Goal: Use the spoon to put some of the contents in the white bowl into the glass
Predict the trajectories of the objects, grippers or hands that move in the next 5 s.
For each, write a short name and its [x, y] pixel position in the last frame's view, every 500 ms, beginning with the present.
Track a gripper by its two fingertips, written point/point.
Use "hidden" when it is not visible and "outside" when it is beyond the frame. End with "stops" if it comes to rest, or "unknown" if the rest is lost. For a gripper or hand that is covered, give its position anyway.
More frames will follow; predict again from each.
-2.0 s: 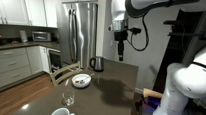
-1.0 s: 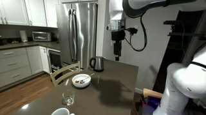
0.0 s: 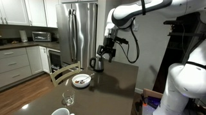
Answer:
gripper: [110, 62]/[100, 62] [103, 66]/[94, 63] [99, 70]/[90, 69] [97, 73]/[89, 72] [97, 72]/[89, 71] [97, 72]/[89, 69] [97, 74]/[90, 69] [96, 75]/[89, 71] [93, 74]/[90, 72] [91, 73]/[90, 73] [93, 74]/[89, 71]

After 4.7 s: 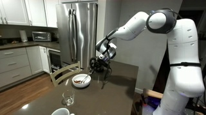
gripper: [92, 73]/[90, 72] [94, 74]/[89, 70] [93, 75]/[87, 69] [93, 77]/[87, 72] [92, 77]/[87, 72] [92, 76]/[86, 71] [89, 75]/[85, 72] [88, 75]/[86, 73] [88, 74]/[86, 73] stops

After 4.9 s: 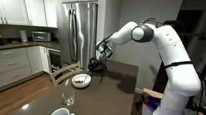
gripper: [87, 74]/[87, 73] [89, 74]/[88, 73] [89, 73]/[89, 73] [90, 74]/[88, 72] [93, 72]/[88, 68] [93, 73]/[87, 67] [92, 76]/[86, 70] [92, 76]/[87, 70] [92, 76]/[87, 70] [91, 76]/[86, 71] [89, 75]/[86, 72]

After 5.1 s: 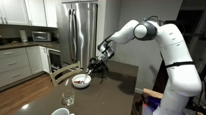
gripper: [88, 75]/[86, 73] [88, 74]/[87, 74] [87, 72]/[87, 72] [89, 67]/[88, 67] [91, 67]/[91, 66] [89, 67]/[89, 67] [88, 68]/[88, 68] [88, 69]/[87, 69] [87, 71]/[87, 71] [88, 71]/[88, 70] [91, 69]/[90, 69]

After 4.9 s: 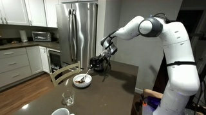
gripper: [90, 69]/[90, 69] [91, 68]/[90, 68] [89, 67]/[89, 66] [90, 65]/[90, 65] [89, 65]/[89, 65] [88, 66]/[88, 66] [89, 67]/[89, 67] [90, 69]/[90, 69] [89, 71]/[89, 71] stops

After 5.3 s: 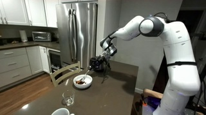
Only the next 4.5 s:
metal spoon: [85, 75] [85, 74] [83, 74] [80, 74] [78, 77] [78, 80] [77, 83] [77, 86] [76, 85] [75, 84]
orange-brown food pieces: [80, 81] [81, 78] [79, 77] [76, 78] [73, 81] [72, 85] [72, 89] [72, 93] [71, 92] [70, 91]
gripper: [89, 70]/[89, 70] [90, 69]/[90, 68] [89, 69]/[89, 68] [86, 68]/[86, 68] [84, 70]/[84, 70] [84, 72]/[84, 71] [83, 74]/[83, 74] [82, 76]/[82, 76] [82, 75]/[81, 75] [80, 75]/[80, 74]

